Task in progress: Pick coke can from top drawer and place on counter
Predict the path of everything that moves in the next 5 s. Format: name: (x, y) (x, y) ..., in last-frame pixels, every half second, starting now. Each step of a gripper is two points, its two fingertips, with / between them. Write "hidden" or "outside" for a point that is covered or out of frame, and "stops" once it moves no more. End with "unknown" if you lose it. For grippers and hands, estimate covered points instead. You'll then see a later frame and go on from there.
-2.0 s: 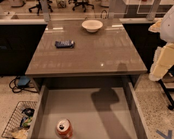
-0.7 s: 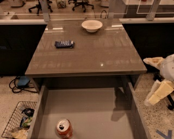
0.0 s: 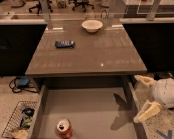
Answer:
robot gripper: (135, 77)/(135, 120) (126, 80)/(126, 122) (116, 84)/(116, 124) (107, 88)/(107, 127) (97, 94)/(97, 134) (87, 99)/(90, 138) (81, 102)/(85, 138) (76, 104)/(82, 138) (73, 106)/(77, 138) (69, 108)/(72, 138) (66, 110)/(66, 138)

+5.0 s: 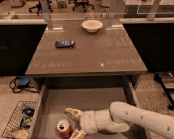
red coke can: (65, 129) (63, 129) (62, 130) (62, 129) (63, 127) (69, 118) (76, 107) (84, 94) (95, 80) (97, 66) (97, 55)
robot gripper: (66, 110)/(66, 138) (60, 117)/(58, 138) (58, 118)/(56, 138) (58, 118)/(56, 138) (59, 115)/(57, 135) (65, 106)/(63, 125) (71, 94)/(70, 113) (81, 81)/(78, 99) (92, 67)/(88, 82) (95, 52)/(90, 66) (95, 43)/(90, 55)

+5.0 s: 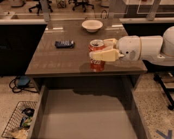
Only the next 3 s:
red coke can: (97, 55) (96, 49) (93, 38) (89, 40) (86, 43) (85, 44) (85, 45)
robot gripper: (95, 43)/(90, 55) (94, 37)/(90, 47) (91, 28)/(86, 36) (87, 30)/(83, 37) (85, 33)/(80, 40) (84, 35)/(79, 42) (83, 35)/(78, 42)

